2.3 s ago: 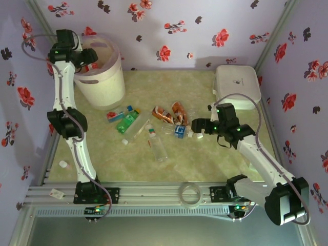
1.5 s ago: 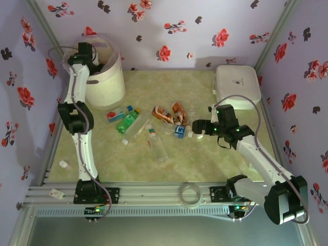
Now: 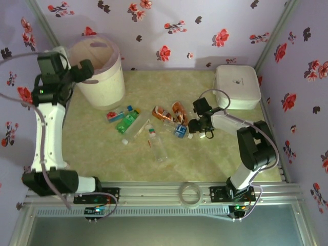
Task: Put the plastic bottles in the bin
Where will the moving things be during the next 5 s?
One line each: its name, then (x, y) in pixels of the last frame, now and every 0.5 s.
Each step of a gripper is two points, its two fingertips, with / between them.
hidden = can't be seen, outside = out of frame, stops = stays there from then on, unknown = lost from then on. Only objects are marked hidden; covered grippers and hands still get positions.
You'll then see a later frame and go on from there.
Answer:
clear bottle with white cap: (196, 122) (198, 120) (197, 116) (185, 110) (181, 110) (179, 109) (178, 108) (161, 80) (101, 31) hidden hidden
blue-label clear bottle: (177, 130) (172, 133) (167, 136) stops
robot's left gripper: (56, 75)/(78, 66) (89, 102)/(107, 93) (119, 102)/(134, 93) (158, 94)/(172, 89) (169, 99)/(181, 94) (170, 100)/(179, 95) (171, 98)/(175, 95) (154, 73)/(159, 69) (84, 23)/(90, 17) (65, 38)/(71, 33) (89, 64)/(95, 62)
robot's right gripper: (193, 127)/(204, 126) (193, 128)/(202, 127) (198, 121)/(206, 121) (181, 119)/(188, 117) (177, 117)/(183, 115) (176, 117)/(182, 116) (173, 118)/(185, 115) (192, 113)/(207, 112) (194, 118)/(209, 118) (197, 120)/(212, 120) (198, 120)/(213, 120)

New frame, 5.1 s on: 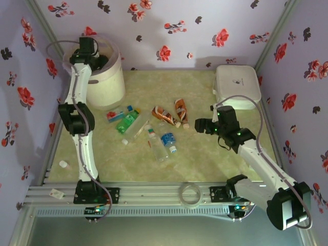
brown coffee bottle: (181, 112) (181, 112) (181, 112) (182, 112) (182, 112) (182, 112) (187, 107) (180, 103) (168, 105) (166, 102) (162, 87)
robot's left gripper: (93, 68)/(99, 65) (93, 73)/(107, 69) (84, 61)/(101, 55) (59, 53)/(81, 44) (103, 94)/(121, 88) (125, 112)/(140, 105) (134, 107)/(146, 98) (150, 103)/(161, 95) (162, 105)/(170, 98) (163, 102)/(169, 97) (147, 71)/(154, 66)
robot's right gripper: (199, 120)/(214, 121) (199, 122)/(214, 122) (199, 125)/(214, 125) (188, 119)/(199, 119) (182, 120)/(192, 119) (183, 122)/(190, 121) (187, 119)/(193, 118) (178, 118)/(184, 117) (169, 118)/(175, 116) (167, 119)/(177, 115) (187, 114)/(201, 112)

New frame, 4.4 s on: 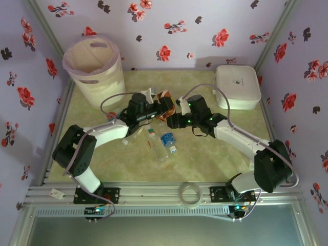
brown coffee bottle: (168, 106) (162, 87) hidden hidden hidden hidden hidden hidden hidden hidden hidden
blue-label clear bottle: (167, 137) (167, 137) (167, 137) (167, 137) (167, 137) (167, 137) (166, 136) (165, 136) (165, 133) (168, 122) (172, 114)
robot's left gripper: (163, 103)/(169, 98) (155, 84)/(162, 80) (85, 32)/(94, 26) (76, 55)/(85, 49) (85, 71)/(98, 66) (78, 68)/(96, 63) (54, 51)/(78, 44) (105, 90)/(124, 87) (116, 110)/(133, 106) (124, 105)/(140, 99) (154, 104)/(164, 95)
robot's right gripper: (167, 118)/(176, 116) (183, 113)/(196, 110) (190, 120)/(203, 119) (192, 121)/(206, 120) (193, 124)/(207, 122) (193, 125)/(207, 124) (178, 135)/(191, 132) (166, 136)/(179, 134) (164, 139)/(176, 137) (166, 132)/(176, 130) (171, 122)/(181, 121)

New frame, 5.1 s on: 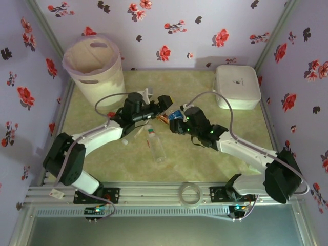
blue-label clear bottle: (173, 113) (171, 106) (168, 99) (123, 60) (89, 39) (88, 48) hidden hidden hidden hidden hidden
robot's left gripper: (158, 105)/(167, 97) (164, 105)/(170, 99) (161, 100)/(167, 94) (105, 40)/(114, 35) (68, 38)/(77, 32) (76, 58)/(85, 54) (89, 71)/(99, 67) (84, 71)/(102, 66) (64, 53)/(86, 46) (97, 87)/(116, 81) (109, 108)/(125, 100)
robot's right gripper: (172, 121)/(181, 120) (172, 118)/(181, 117) (171, 119)/(186, 117) (181, 115)/(196, 114) (183, 119)/(198, 118) (184, 120)/(199, 120) (184, 122)/(199, 122) (182, 122)/(198, 119) (173, 119)/(188, 112) (167, 123)/(177, 117) (170, 122)/(174, 119)

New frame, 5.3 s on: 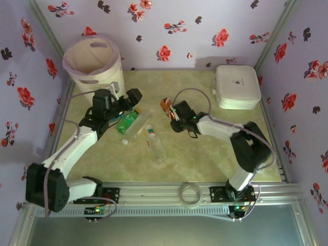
brown coffee bottle: (170, 111) (177, 109) (174, 110) (170, 102) (152, 65) (93, 32) (87, 49) (98, 59) stops
robot's left gripper: (122, 102)/(134, 91) (154, 104)/(165, 96) (164, 105)/(173, 99) (165, 103)/(171, 99) (145, 62)/(152, 58) (73, 28)/(80, 20) (70, 47)/(78, 41) (88, 62)/(97, 59) (85, 65)/(102, 61) (54, 46)/(77, 39) (98, 87)/(121, 84)
robot's right gripper: (174, 123)/(179, 120) (177, 123)/(182, 121) (173, 124)/(178, 122) (169, 125)/(182, 122) (181, 119)/(197, 116) (181, 123)/(197, 120) (182, 125)/(198, 122) (181, 128)/(197, 125) (181, 128)/(198, 125) (184, 126)/(201, 123) (197, 121)/(214, 122)

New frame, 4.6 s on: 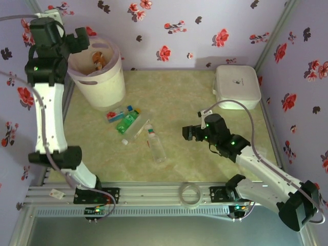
brown coffee bottle: (99, 61) (99, 61) (99, 61) (99, 61) (99, 61) (99, 61) hidden hidden (99, 61) (97, 64) (93, 68)
clear bottle with red and green label: (156, 145) (156, 145) (157, 146) (158, 147) (159, 148) (167, 115) (134, 65) (113, 53) (96, 50) (94, 55) (95, 61)
robot's left gripper: (45, 44)/(70, 36) (109, 103)/(130, 100) (144, 137)/(161, 131) (145, 149)/(160, 141) (149, 148)/(159, 142) (158, 120)/(168, 117) (125, 69)/(134, 66) (81, 44)/(89, 39) (78, 51)/(87, 49) (81, 64)/(92, 63) (79, 63)/(94, 63)
robot's right gripper: (185, 126)/(202, 123) (199, 122)/(217, 123) (205, 124)/(222, 127) (206, 124)/(224, 127) (206, 124)/(224, 127) (206, 124)/(224, 127) (208, 124)/(225, 127) (208, 125)/(226, 128) stops

